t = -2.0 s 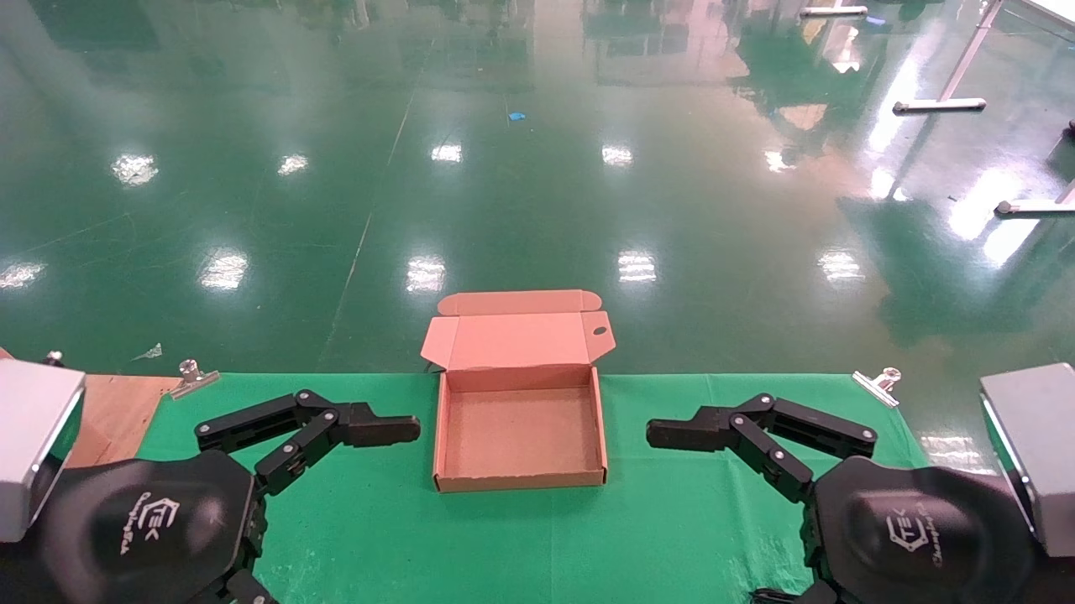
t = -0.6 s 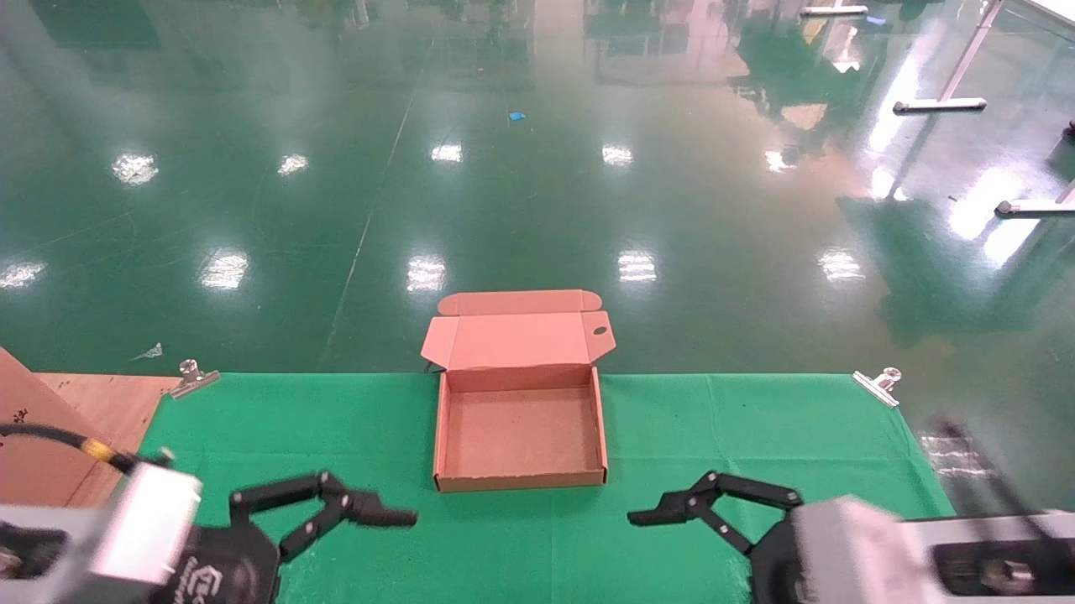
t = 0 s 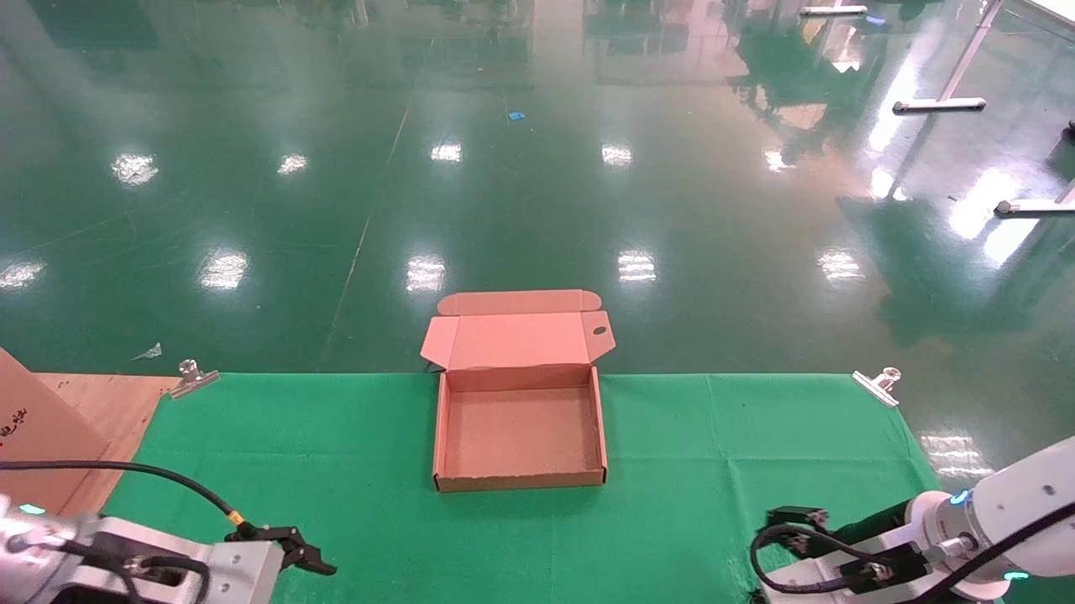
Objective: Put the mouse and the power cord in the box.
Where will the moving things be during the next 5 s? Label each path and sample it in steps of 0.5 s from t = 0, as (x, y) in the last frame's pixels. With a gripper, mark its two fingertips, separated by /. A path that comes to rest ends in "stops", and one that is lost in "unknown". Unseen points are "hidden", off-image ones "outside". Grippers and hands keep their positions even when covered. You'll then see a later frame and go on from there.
black wired mouse: hidden hidden hidden hidden hidden hidden hidden hidden (737, 479) (630, 395) (602, 362)
bundled black power cord: hidden hidden hidden hidden hidden hidden hidden hidden (365, 443) (426, 318) (454, 277)
robot's left gripper: outside/(327, 584) outside/(327, 602) outside outside outside outside outside (301, 577)/(306, 566) (357, 423)/(361, 413) (421, 299)/(424, 289) (435, 277)/(437, 268)
robot's right gripper: outside/(756, 572) outside/(784, 562) outside/(778, 578) outside/(781, 580) outside/(787, 587) outside outside (767, 540)/(764, 533) (694, 413)/(692, 407) (605, 322)/(603, 316) (580, 316)/(578, 310)

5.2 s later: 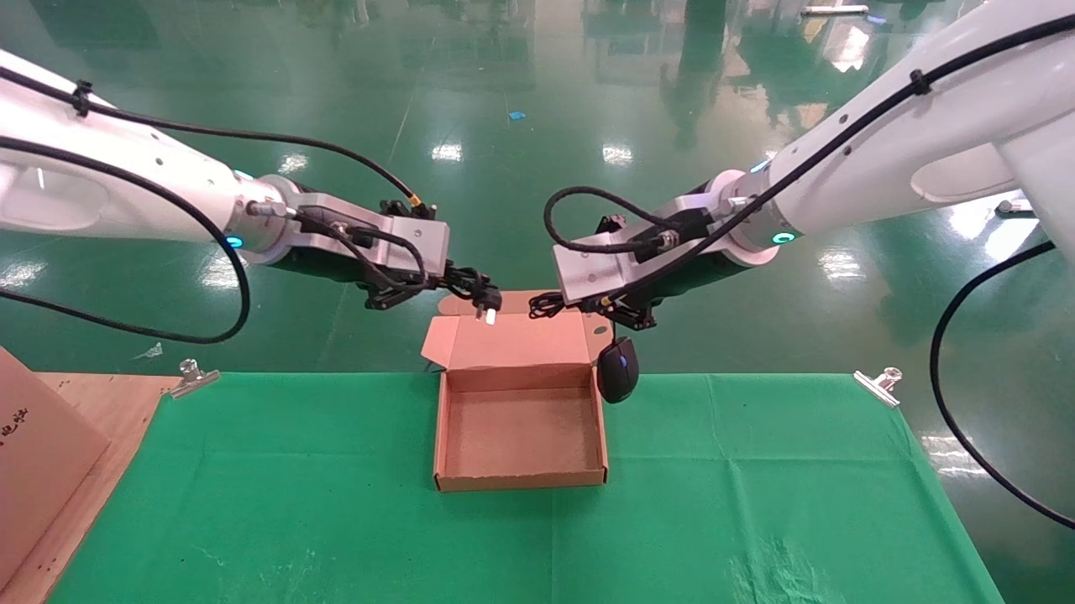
black wired mouse: (611, 362) (609, 373) (606, 384) (596, 390) (584, 396) (573, 401) (514, 419) (490, 440) (499, 436) (504, 446) (507, 446)
bundled black power cord: (457, 284) (520, 329) (542, 383) (541, 400) (537, 407) stops
robot's left gripper: (444, 285)/(446, 276) (501, 325)/(502, 316) (521, 374)/(521, 366) (526, 384)/(526, 376) (527, 374)/(527, 356) (478, 354)/(470, 312) (369, 362)/(352, 300) (331, 381)/(310, 314) (328, 381)/(307, 314) (335, 382)/(313, 315) (371, 388)/(345, 315)
robot's right gripper: (579, 316)/(577, 310) (588, 327)/(586, 321) (603, 339)/(600, 333) (605, 348)/(603, 342) (595, 355)/(593, 349) (555, 358)/(553, 352) (485, 371)/(483, 366) (509, 418)/(507, 413) (529, 426)/(527, 420) (529, 439)/(524, 419) (515, 507)/(517, 455)

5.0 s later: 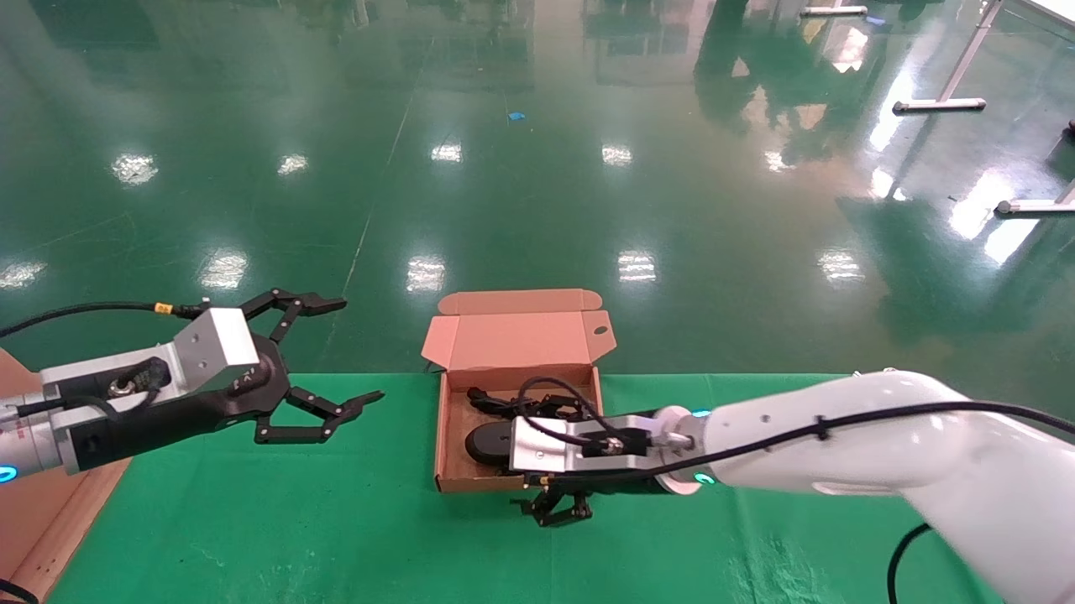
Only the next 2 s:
robot's left gripper: (371, 388)/(345, 315) (401, 409)/(374, 326) (413, 463)/(394, 359) (403, 575)/(402, 431) unknown
robot's right gripper: (515, 507)/(517, 455) (507, 540)/(524, 464) (541, 548)/(563, 453) outside/(642, 468) unknown

